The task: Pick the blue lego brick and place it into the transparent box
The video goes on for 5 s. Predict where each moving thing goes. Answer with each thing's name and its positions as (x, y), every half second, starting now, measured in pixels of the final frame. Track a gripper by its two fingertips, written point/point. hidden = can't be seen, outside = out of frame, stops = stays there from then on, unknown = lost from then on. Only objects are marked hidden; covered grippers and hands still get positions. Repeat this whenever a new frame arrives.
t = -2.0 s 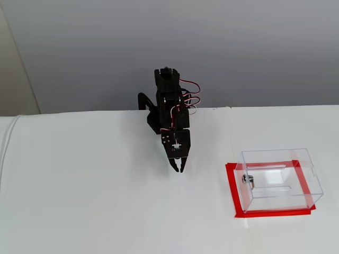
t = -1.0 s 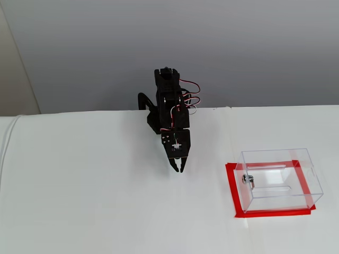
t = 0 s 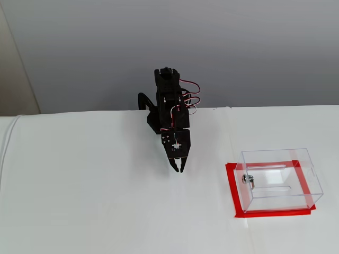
black robot gripper: (178, 171)/(182, 172) (178, 171)/(182, 172) (178, 171)/(182, 172) (178, 171)/(182, 172) (178, 171)/(182, 172) (178, 171)/(182, 172) (184, 170)/(188, 171) (181, 171)/(185, 171) (173, 171)/(176, 171) (174, 177)/(178, 177) (167, 188)/(179, 188)

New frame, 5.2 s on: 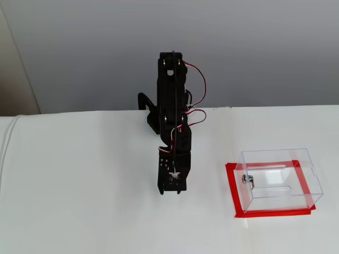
black robot gripper: (162, 194)/(179, 194) (155, 213)/(179, 214) (153, 232)/(180, 233) (155, 250)/(183, 250) outside outside outside outside outside outside outside

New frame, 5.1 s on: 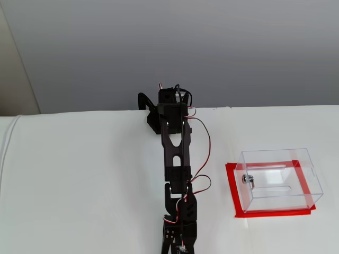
blue lego brick: hidden hidden hidden (191, 215) (203, 182) (227, 161) (250, 158) (273, 160) (274, 173) (265, 186) (265, 186)
black robot gripper: outside outside outside (181, 216)/(200, 213) (192, 186)/(211, 181) (217, 167)/(233, 158) (241, 165)/(255, 154) (266, 167)/(276, 155) (276, 171)/(286, 157) (275, 175)/(287, 158) (273, 177)/(286, 160)

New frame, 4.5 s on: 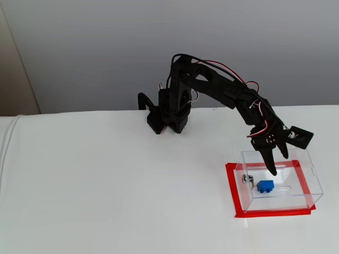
black robot gripper: (275, 175)/(287, 158) (273, 177)/(286, 160) (279, 162)/(282, 161) (242, 162)/(245, 161) (206, 161)/(209, 162) (169, 161)/(173, 162) (171, 165)/(175, 165) (174, 168)/(177, 169) (176, 172)/(180, 173) stops

